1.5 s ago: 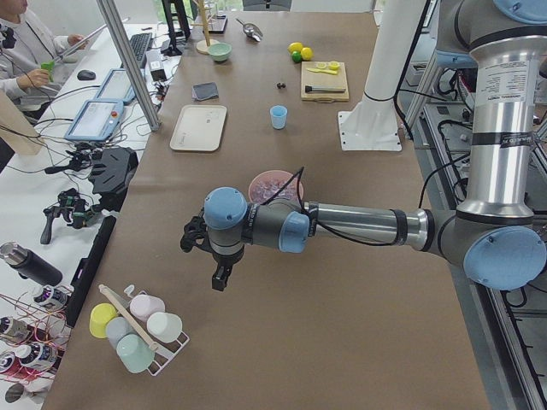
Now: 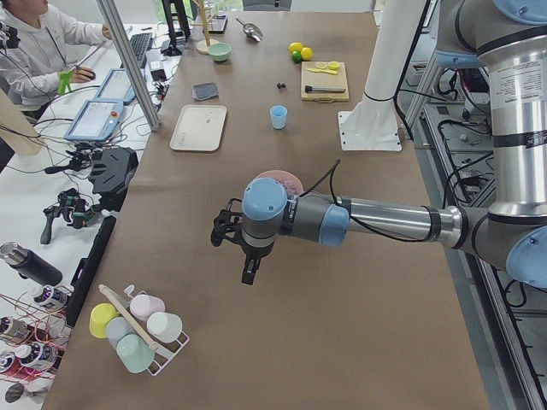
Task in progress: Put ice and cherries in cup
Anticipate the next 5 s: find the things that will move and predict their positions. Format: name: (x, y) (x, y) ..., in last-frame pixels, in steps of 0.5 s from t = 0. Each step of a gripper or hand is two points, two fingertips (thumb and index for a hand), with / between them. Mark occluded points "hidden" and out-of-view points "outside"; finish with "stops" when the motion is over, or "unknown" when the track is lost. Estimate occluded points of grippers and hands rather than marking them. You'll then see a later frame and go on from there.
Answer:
clear ice cube: hidden hidden hidden (282, 195) (282, 195) (282, 195) (282, 195) (282, 195) (282, 195) (282, 192) (280, 184)
hand on the right: (109, 37)/(114, 36) (110, 38)/(115, 36) (111, 39)/(116, 37) (112, 39)/(117, 38) (114, 39)/(119, 38) (120, 39)/(127, 38) (137, 37)/(148, 37) (137, 38)/(147, 39) (137, 38)/(147, 39) (136, 37)/(145, 37) (135, 37)/(143, 37)
robot's left gripper: (249, 277)/(258, 248) (250, 277)/(259, 248) (249, 258)/(258, 229) (256, 220)/(265, 197) (265, 195)/(267, 175) (277, 180)/(274, 161) (279, 188)/(277, 173) (282, 190)/(280, 178) (282, 196)/(280, 185) (281, 196)/(280, 187) (281, 189)/(280, 185)

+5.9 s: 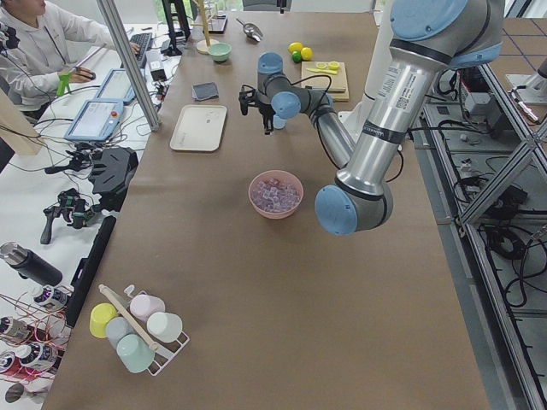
clear ice cube: (268, 133) (270, 118) (273, 104) (274, 107) hidden hidden hidden hidden hidden hidden hidden
hand on the right: (133, 50)/(139, 50) outside outside outside outside outside (97, 28)/(102, 27) (79, 19)/(80, 15) (61, 9)/(58, 3) stops
robot's left gripper: (268, 135)/(267, 131) (269, 113)/(268, 109) (273, 106)/(272, 102) (274, 106)/(273, 102) (272, 109)/(271, 97) (268, 135)/(270, 123) (268, 168)/(273, 156) (274, 187)/(277, 174) (275, 197)/(277, 184) (280, 195)/(281, 186) (280, 184)/(280, 184)

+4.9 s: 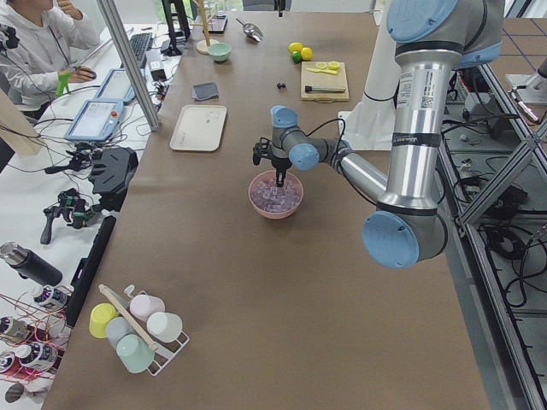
clear ice cube: (274, 191) (274, 191) (274, 191) (274, 191) (275, 180) (277, 152) (279, 125) (282, 112) (283, 111) hidden hidden
robot's left gripper: (280, 186)/(280, 186) (278, 186)/(278, 185) (275, 193)/(277, 181) (275, 194)/(277, 185) (275, 190)/(276, 185) (272, 162)/(273, 156) (278, 121)/(278, 116) (282, 112)/(281, 107) (283, 110)/(283, 106) (280, 109)/(279, 104) (272, 115)/(272, 103)

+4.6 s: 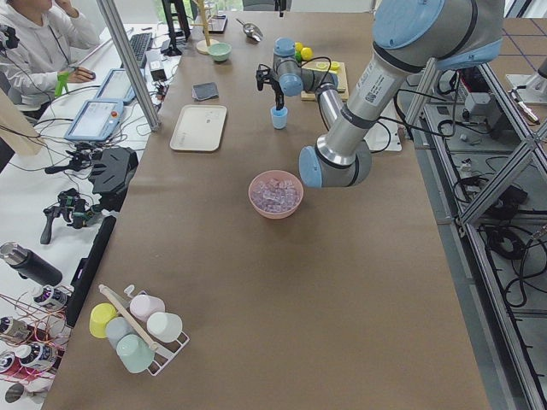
clear ice cube: (266, 196) (266, 196) (266, 196) (266, 196) (266, 196) (266, 196) (267, 192) (268, 188) (271, 173) (275, 145) (279, 118)
robot's left gripper: (279, 109)/(278, 103) (272, 121)/(273, 109) (268, 158)/(272, 146) (268, 186)/(272, 174) (268, 196)/(270, 184) (265, 196)/(267, 185) (265, 198)/(267, 189) (267, 193)/(268, 189) (271, 169)/(271, 164) (276, 130)/(276, 126) (282, 109)/(282, 105)

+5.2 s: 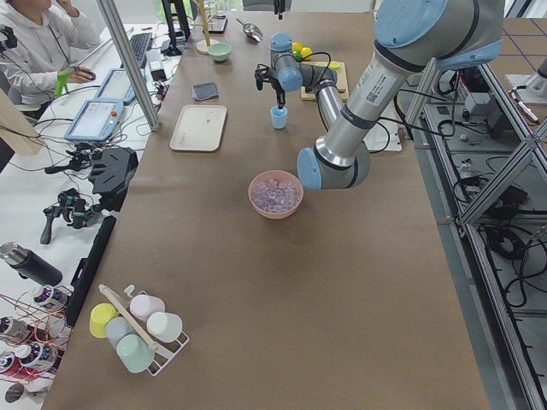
robot's left gripper: (281, 109)/(281, 105) (278, 110)/(278, 106) (277, 113)/(276, 102) (274, 114)/(273, 98) (274, 114)/(273, 99) (275, 116)/(273, 100) (277, 130)/(277, 113) (277, 140)/(279, 124) (278, 140)/(280, 124) (278, 141)/(280, 125) (271, 143)/(274, 126)
robot's right gripper: (281, 20)/(277, 15) (277, 34)/(275, 30) (275, 60)/(274, 54) (282, 80)/(281, 74) (282, 81)/(282, 80) (282, 78)/(282, 78) (280, 79)/(280, 79) (286, 90)/(286, 90) (288, 96)/(288, 96) (282, 99)/(282, 99) (279, 100)/(279, 98)

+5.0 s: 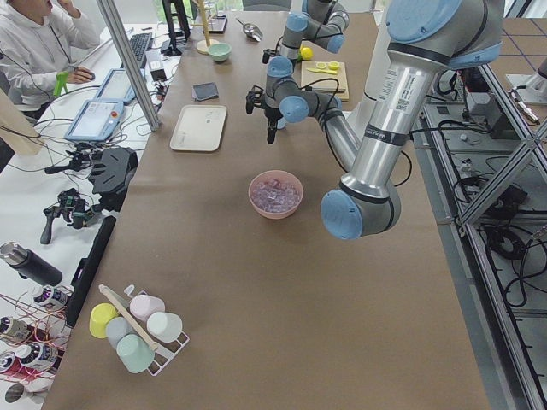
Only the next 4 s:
hand on the right: (61, 4)/(56, 0) (61, 4)/(56, 0) (60, 4)/(56, 0) (60, 4)/(56, 0) (60, 4)/(55, 0) (58, 4)/(53, 0) (56, 3)/(51, 0) (52, 38)/(47, 35) (50, 60)/(44, 57)
robot's left gripper: (270, 143)/(273, 126) (251, 154)/(257, 136) (240, 206)/(249, 184) (248, 270)/(258, 243) (257, 294)/(265, 264) (257, 300)/(265, 269) stops
robot's right gripper: (278, 100)/(279, 97) (263, 73)/(266, 65) (259, 33)/(257, 26) (265, 12)/(260, 5) (273, 5)/outside (275, 4)/outside (278, 3)/outside stops

